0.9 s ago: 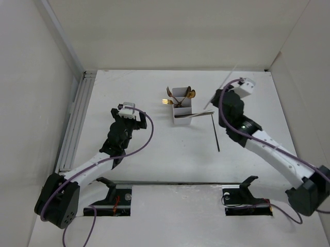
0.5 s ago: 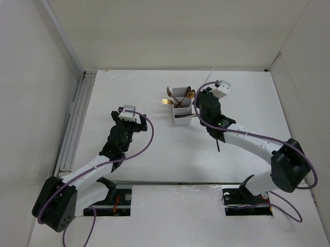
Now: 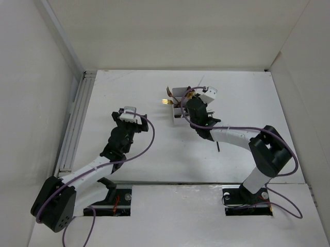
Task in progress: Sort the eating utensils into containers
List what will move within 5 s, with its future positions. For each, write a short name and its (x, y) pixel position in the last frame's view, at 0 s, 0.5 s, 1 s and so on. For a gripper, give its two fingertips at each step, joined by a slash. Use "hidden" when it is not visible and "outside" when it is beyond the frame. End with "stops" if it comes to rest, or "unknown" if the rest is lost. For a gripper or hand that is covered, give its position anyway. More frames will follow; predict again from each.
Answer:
white chopstick: (192, 96) (191, 97) (190, 96) hidden (188, 103) stops
black chopstick: (216, 133) (216, 133) (216, 133) (216, 133) (216, 133) (216, 133) (216, 133) (216, 133) (217, 133) (224, 131) (232, 130)
robot's right gripper: (191, 99)/(191, 99) (190, 99)/(190, 99) (188, 99)/(188, 99) (184, 97)/(190, 99) (186, 86)/(198, 89) (235, 89)/(244, 91) (213, 125)/(220, 127) (214, 127)/(216, 127) (215, 130)/(215, 130) (233, 122)/(233, 122) (233, 121)/(241, 122)

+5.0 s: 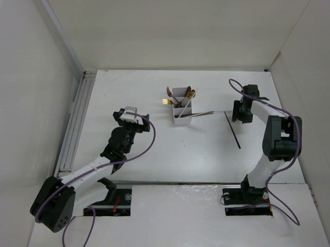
white chopstick: (188, 103) (188, 103) (188, 103) (188, 103) (188, 103) (188, 103) (188, 103) (188, 103) (196, 112) stops
black chopstick: (232, 130) (237, 129) (239, 129) (242, 125) (244, 106) (228, 85) (188, 88) (188, 96) (195, 113) stops
robot's right gripper: (233, 121)/(241, 122) (231, 125)/(239, 125) (238, 126)/(241, 125) (241, 124)/(241, 124) (248, 104)/(248, 104) (228, 81)/(228, 81) (189, 88)/(189, 88) (189, 93)/(189, 93) (187, 98)/(187, 98) (180, 88)/(189, 88) (269, 76)/(285, 87)

